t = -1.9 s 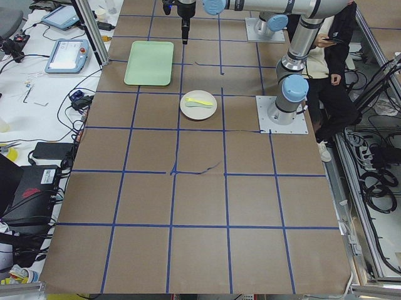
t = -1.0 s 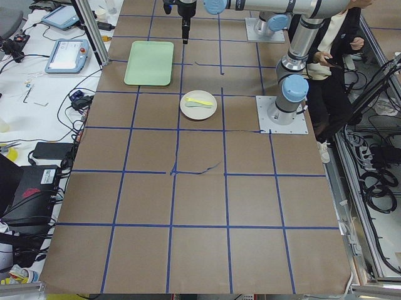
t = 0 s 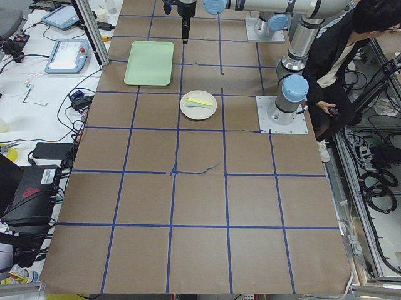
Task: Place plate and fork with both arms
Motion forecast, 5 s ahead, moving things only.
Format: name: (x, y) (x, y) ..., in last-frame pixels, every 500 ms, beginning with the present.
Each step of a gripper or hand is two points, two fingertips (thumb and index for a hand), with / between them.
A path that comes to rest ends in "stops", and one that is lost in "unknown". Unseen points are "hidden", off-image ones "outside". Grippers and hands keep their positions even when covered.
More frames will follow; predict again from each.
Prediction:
round cream plate: (199, 105) (199, 105) (199, 105) (199, 105) (199, 105) (190, 96) (180, 86) (168, 76) (156, 66) (150, 62) (150, 62)
yellow plastic fork: (199, 101) (199, 101) (199, 101) (199, 101) (199, 101) (191, 92) (184, 85) hidden hidden hidden (150, 60)
pale green spoon: (197, 105) (197, 105) (197, 105) (197, 105) (197, 105) (190, 96) (184, 89) hidden hidden hidden (151, 64)
human hand on the left: (335, 106)/(333, 115) (338, 108)/(336, 118) (340, 111)/(339, 121) (343, 113)/(341, 124) (343, 113)/(341, 124) (342, 113)/(340, 124) (341, 112)/(338, 124) (341, 112)/(339, 123) (341, 112)/(339, 123) (357, 105)/(356, 115) (388, 93)/(388, 100)
robot's left gripper: (185, 45)/(186, 32) (187, 52)/(188, 40) (188, 97)/(189, 84) (195, 122)/(195, 109) (197, 123)/(197, 120) (195, 120)/(195, 118) (178, 98)/(178, 97) (153, 77)/(153, 76) (149, 75)/(149, 74) (148, 76)/(148, 72) (150, 74)/(153, 61)

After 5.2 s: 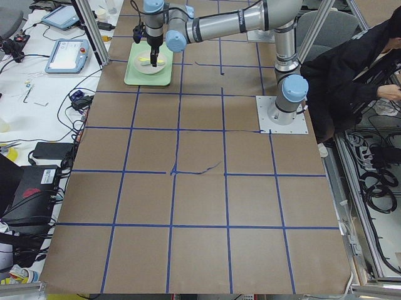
human hand on the left: (400, 88)/(400, 94) outside outside outside outside outside outside (365, 73)/(361, 82) (336, 70)/(330, 78) (332, 55)/(331, 60) (331, 51)/(332, 55)
human hand on the right: outside outside outside outside outside outside outside (340, 106)/(343, 109) (337, 95)/(336, 98) (326, 66)/(324, 69) (325, 45)/(322, 48)
robot's left gripper: (156, 66)/(158, 53) (182, 44)/(183, 31) (194, 45)/(194, 32) (194, 46)/(194, 33) stops
robot's right gripper: outside outside outside outside (166, 29)/(166, 21) (157, 49)/(158, 41) (152, 56)/(153, 48) (154, 58)/(154, 53) (155, 62)/(156, 57) (156, 64)/(156, 59) (156, 63)/(157, 61)

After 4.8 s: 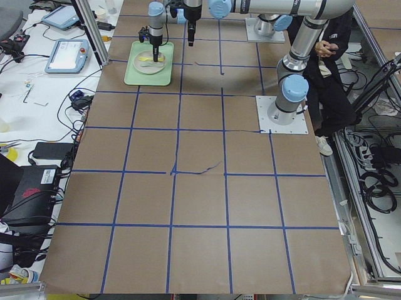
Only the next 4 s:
yellow plastic fork: (151, 59) (149, 55) (148, 48) (147, 38) (152, 46) (154, 49) stops
human hand on the left: (334, 45)/(337, 48) (328, 59)/(326, 65) outside outside outside outside outside outside outside
human hand on the right: (319, 48)/(316, 51) (333, 41)/(330, 45) (339, 37)/(336, 42) stops
robot's right gripper: (156, 64)/(157, 60) (156, 62)/(156, 60) (153, 51)/(153, 50) (154, 43)/(154, 42) (158, 49)/(158, 48) (158, 45)/(158, 39) (167, 19)/(166, 11) outside outside

